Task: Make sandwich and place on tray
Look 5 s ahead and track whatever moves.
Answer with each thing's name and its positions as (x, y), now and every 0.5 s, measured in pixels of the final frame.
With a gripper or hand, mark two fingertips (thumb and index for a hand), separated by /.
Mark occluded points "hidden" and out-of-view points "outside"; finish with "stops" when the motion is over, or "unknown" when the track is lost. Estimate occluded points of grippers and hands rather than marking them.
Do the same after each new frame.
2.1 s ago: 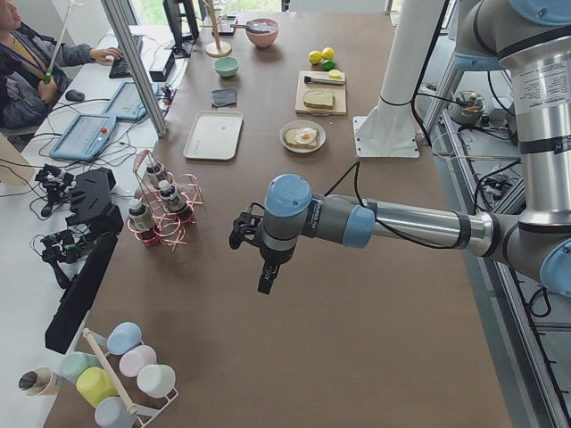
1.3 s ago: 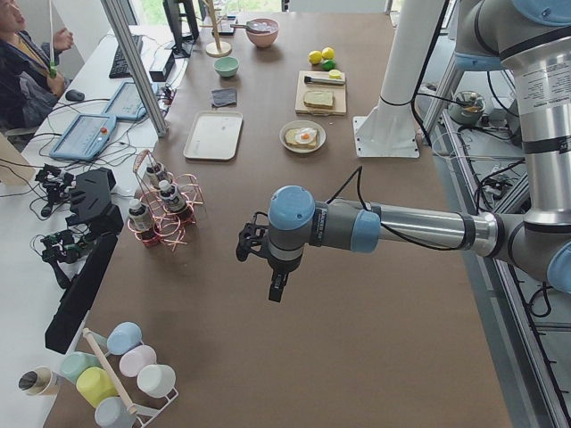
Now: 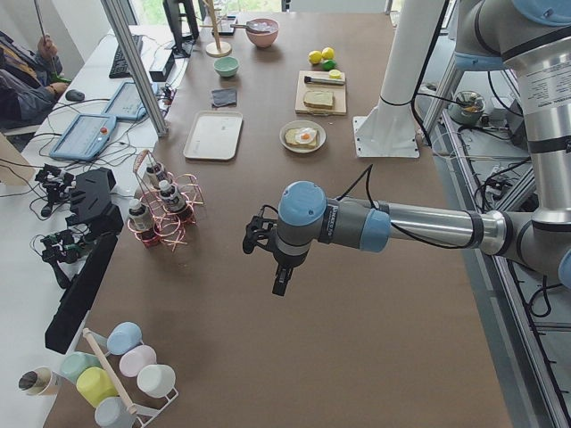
hand on the right: (46, 35)/(50, 37) (47, 36)/(51, 39) (48, 38)/(52, 40) (51, 47)/(57, 49) (54, 54)/(62, 56) outside outside outside outside outside outside
robot's right gripper: (288, 10)/(286, 3) (290, 11)/(288, 3) (291, 11)/(289, 4) (292, 12)/(289, 4) (292, 12)/(289, 5) (293, 14)/(289, 8) (294, 19)/(288, 13) (294, 34)/(290, 29) (297, 52)/(295, 47) (300, 74)/(301, 69) (306, 88)/(308, 83)

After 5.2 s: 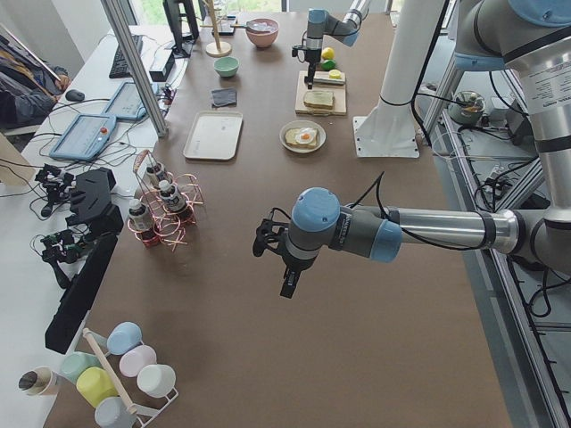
plain bread slice: (319, 99) (319, 99) (319, 99) (319, 99) (319, 100) (318, 102) (315, 108) (312, 114) (307, 126) (304, 131) (303, 132)
robot's right gripper: (308, 91)/(310, 86) (311, 94)/(312, 89) (312, 95)/(313, 91) (313, 96)/(313, 94) (313, 96)/(313, 95) (313, 93)/(313, 93) (310, 97)/(310, 97) (303, 112)/(303, 112) (299, 122)/(299, 122) stops

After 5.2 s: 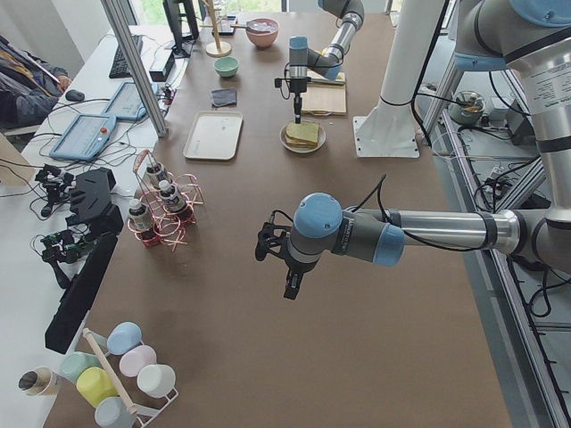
plain bread slice: (302, 133) (302, 133) (302, 133) (302, 133) (302, 133) (302, 133) (302, 133) (302, 133) (301, 132) (296, 131) (269, 125)
round white plate: (302, 136) (302, 136) (302, 136) (302, 136) (302, 136) (302, 136) (302, 136) (302, 136) (301, 135) (296, 134) (269, 128)
bread slice with fried egg: (302, 137) (302, 137) (302, 137) (302, 137) (302, 137) (302, 137) (302, 137) (301, 137) (300, 136) (295, 135) (268, 129)
robot's left gripper: (290, 292)/(298, 261) (291, 288)/(297, 257) (285, 253)/(289, 224) (284, 208)/(285, 182) (293, 173)/(293, 153) (292, 157)/(293, 141) (296, 155)/(296, 144) (297, 156)/(298, 148) (298, 155)/(298, 149) (295, 150)/(295, 150) (270, 144)/(270, 144)
robot's right gripper: (296, 125)/(296, 125) (295, 126)/(296, 124) (289, 118)/(291, 116) (278, 97)/(281, 95) (272, 70)/(273, 70) (273, 57)/(273, 56) (274, 56)/(274, 55) (274, 56)/(274, 55) (275, 57)/(275, 56) (275, 55)/(275, 54) (276, 52)/(277, 50)

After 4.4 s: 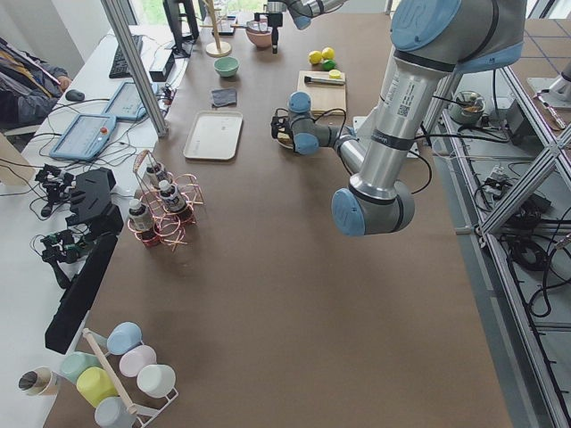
plain bread slice: (300, 132) (272, 126) (246, 122) (222, 121) (211, 129) stops
round white plate: (300, 135) (273, 129) (247, 125) (223, 123) (213, 132) stops
bread slice with fried egg: (299, 136) (272, 130) (246, 126) (222, 124) (211, 134) stops
robot's left gripper: (296, 151)/(296, 150) (274, 145)/(274, 144) (244, 140)/(244, 139) (222, 140)/(222, 140) (215, 145)/(215, 144) (213, 147)/(213, 142) (219, 156)/(219, 140) (217, 166)/(224, 150) (206, 200)/(220, 180) (226, 258)/(243, 234) (246, 290)/(262, 262)
robot's right gripper: (275, 55)/(275, 54) (276, 52)/(277, 51) (280, 48)/(280, 46) (286, 45)/(286, 42) (287, 45)/(286, 42) (286, 45)/(286, 42) (281, 42)/(281, 39) (275, 30)/(273, 24) (276, 14)/(275, 7) (281, 11)/(280, 3) (286, 11)/(284, 3)

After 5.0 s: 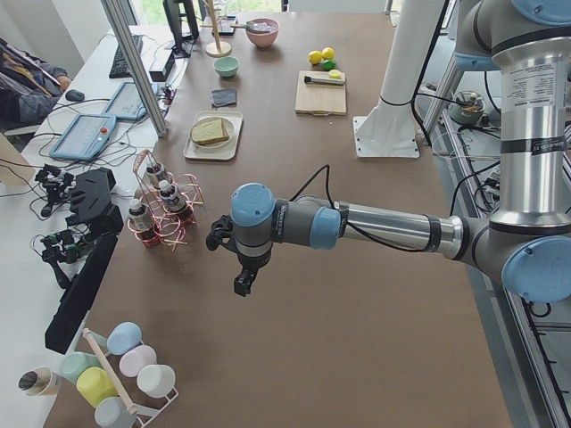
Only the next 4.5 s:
robot's left gripper: (247, 291)/(263, 263) (254, 297)/(267, 268) (262, 303)/(273, 273) (270, 304)/(281, 274) (275, 302)/(285, 271) (276, 309)/(285, 278) stops

